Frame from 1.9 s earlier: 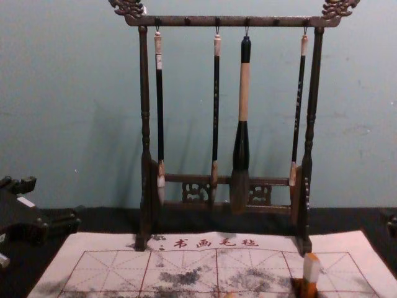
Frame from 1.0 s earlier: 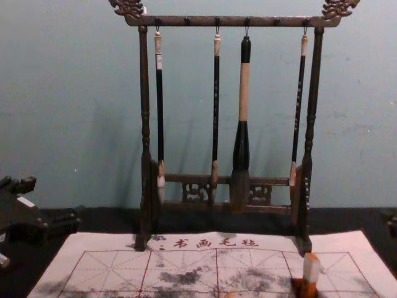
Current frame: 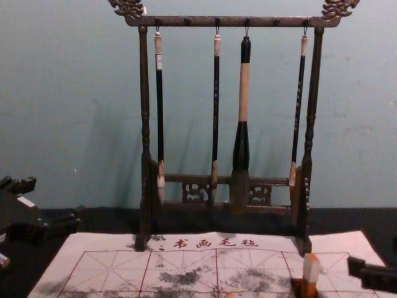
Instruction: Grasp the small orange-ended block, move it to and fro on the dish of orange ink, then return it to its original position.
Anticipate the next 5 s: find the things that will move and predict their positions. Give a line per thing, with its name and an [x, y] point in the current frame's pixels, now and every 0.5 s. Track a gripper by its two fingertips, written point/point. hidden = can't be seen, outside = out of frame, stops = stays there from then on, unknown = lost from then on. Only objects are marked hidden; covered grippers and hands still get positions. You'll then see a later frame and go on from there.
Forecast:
orange-ended block: [310, 282] [310, 282] [310, 282] [310, 282] [310, 282] [311, 282] [312, 282] [311, 256] [303, 227] [273, 222] [253, 256]
robot's right gripper: [355, 262]/outside [306, 263]/[352, 243] [285, 263]/[331, 244] [283, 267]/[330, 247] [287, 264]/[325, 248] [299, 259]/[315, 253] [305, 258]/[312, 255] [302, 242]/[309, 240] [303, 192]/[311, 189] [262, 197]/[268, 192] [240, 233]/[245, 226]

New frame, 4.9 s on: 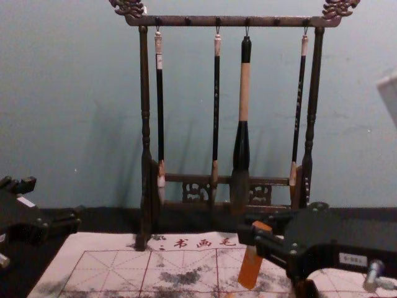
orange-ended block: [254, 255] [246, 259] [238, 269] [230, 279] [218, 283] [216, 290] [223, 290] [230, 290] [235, 291] [235, 295] [226, 297]
robot's right gripper: [243, 228]/[248, 222] [234, 234]/[240, 227] [229, 241]/[234, 234] [218, 256]/[223, 249] [206, 259]/[211, 252] [203, 268]/[208, 261] [208, 268]/[213, 261] [215, 268]/[220, 261] [221, 269]/[226, 262] [221, 278]/[226, 270] [209, 286]/[214, 278]

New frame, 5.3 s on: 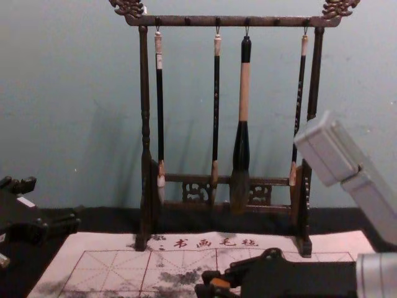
orange-ended block: [218, 297] [208, 297] [209, 292] [220, 289] [232, 290] [234, 294] [232, 296] [220, 297] [211, 297] [215, 293] [219, 289]
robot's right gripper: [201, 289]/[206, 280] [191, 283]/[196, 275] [194, 271]/[199, 264] [204, 267]/[209, 260] [217, 268]/[222, 261] [222, 273]/[227, 265] [218, 279]/[223, 271] [203, 283]/[208, 275] [192, 281]/[197, 274] [189, 273]/[194, 266] [200, 264]/[205, 257]

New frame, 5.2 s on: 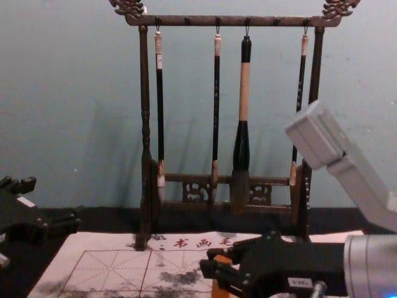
orange-ended block: [220, 287] [230, 291] [235, 294] [232, 296] [226, 297] [215, 297] [209, 296] [209, 293] [215, 289] [220, 285] [234, 258]
robot's right gripper: [205, 265]/[210, 258] [217, 266]/[222, 259] [224, 275]/[228, 267] [220, 282]/[225, 274] [210, 285]/[215, 277] [200, 282]/[205, 274] [191, 277]/[196, 270] [193, 272]/[199, 265] [200, 271]/[205, 264] [204, 270]/[209, 263] [215, 239]/[220, 233]

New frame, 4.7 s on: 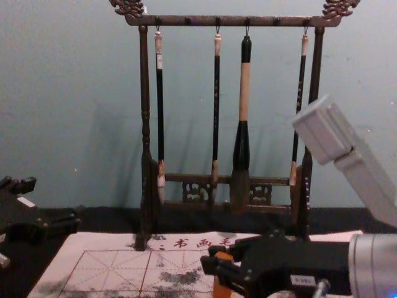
orange-ended block: [222, 284] [241, 241] [290, 214] [314, 240] [319, 258] [316, 262] [314, 265] [313, 273] [315, 280] [311, 284] [309, 286]
robot's right gripper: [206, 262]/[212, 255] [224, 220]/[230, 215] [279, 185]/[286, 182] [304, 210]/[311, 206] [308, 229]/[315, 225] [304, 233]/[311, 229] [303, 236]/[310, 233] [301, 244]/[308, 240] [304, 253]/[311, 249] [301, 256]/[308, 253] [300, 260]/[307, 257]

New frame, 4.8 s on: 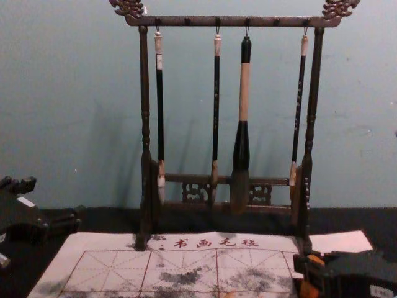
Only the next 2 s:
robot's right gripper: [300, 259]/[307, 256] [300, 259]/[307, 256] [288, 262]/[313, 252] [278, 267]/[324, 248] [330, 180]/[382, 165]

